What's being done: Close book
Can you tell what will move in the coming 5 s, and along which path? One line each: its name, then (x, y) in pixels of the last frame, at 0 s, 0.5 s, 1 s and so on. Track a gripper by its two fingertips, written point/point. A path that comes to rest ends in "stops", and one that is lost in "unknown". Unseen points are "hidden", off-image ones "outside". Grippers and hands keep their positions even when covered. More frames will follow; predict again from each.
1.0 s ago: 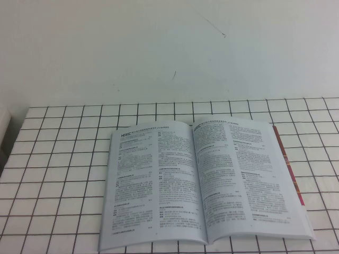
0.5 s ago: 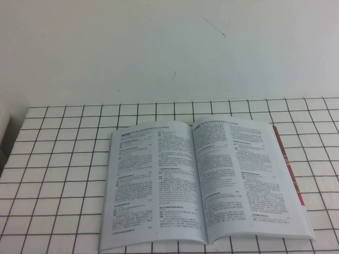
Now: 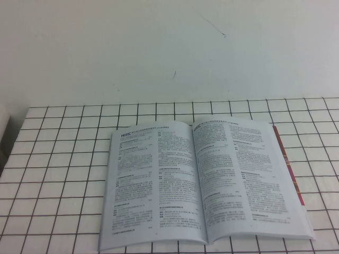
white catalogue book: (202, 182) (202, 182) (202, 182) (202, 182) (202, 182) (202, 182) (202, 182) (202, 182) (202, 183) (202, 183) (209, 181)
left gripper: outside outside outside outside outside outside (9, 196)/(14, 206) (68, 169)/(68, 178) (97, 181)/(97, 189) (122, 190)/(122, 198) (137, 184)/(138, 192)
right gripper: outside outside outside outside outside outside outside (317, 138)/(319, 147) (283, 165)/(285, 173) (256, 186)/(258, 194) (255, 186)/(258, 194)

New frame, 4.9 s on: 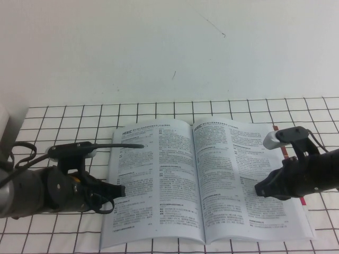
white catalogue book: (203, 183) (235, 176) (253, 176) stops
left gripper: (124, 187)/(125, 195) (189, 173)/(188, 181) (165, 117)/(175, 148) (50, 129)/(57, 159) (10, 239)/(11, 250) (8, 228)/(10, 238) (7, 226)/(8, 234) outside outside outside outside
right gripper: (255, 186)/(258, 194) (253, 187)/(256, 195) (301, 115)/(314, 149) outside outside outside outside outside outside outside outside

